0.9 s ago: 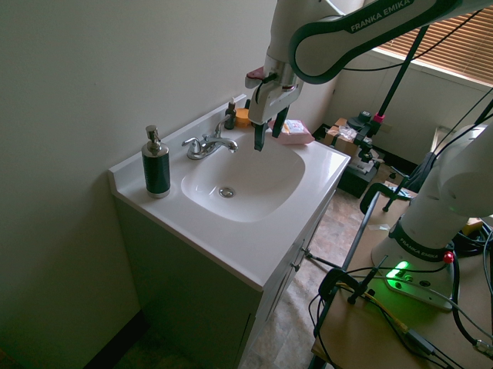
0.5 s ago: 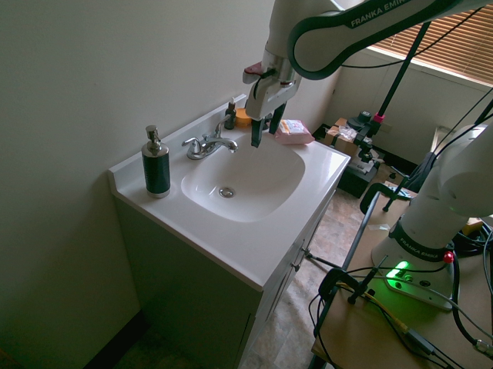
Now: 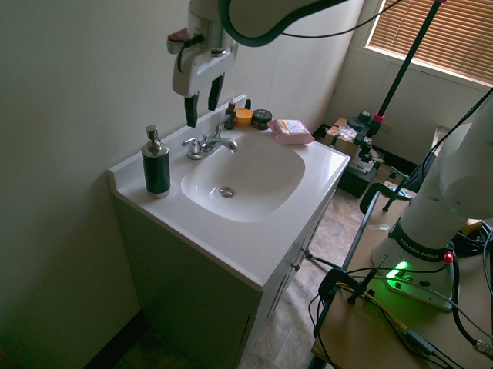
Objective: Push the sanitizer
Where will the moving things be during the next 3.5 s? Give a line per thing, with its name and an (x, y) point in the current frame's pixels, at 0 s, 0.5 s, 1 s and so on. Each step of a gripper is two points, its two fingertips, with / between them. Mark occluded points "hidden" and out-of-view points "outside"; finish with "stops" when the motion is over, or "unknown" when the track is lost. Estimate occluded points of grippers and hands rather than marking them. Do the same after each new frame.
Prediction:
robot gripper: (192, 127)/(212, 110) (143, 121)/(163, 105) (139, 120)/(152, 110) (149, 131)/(154, 128) (151, 131)/(155, 129) (156, 137)/(159, 134) (193, 135)/(199, 130) (230, 133)/(238, 127)

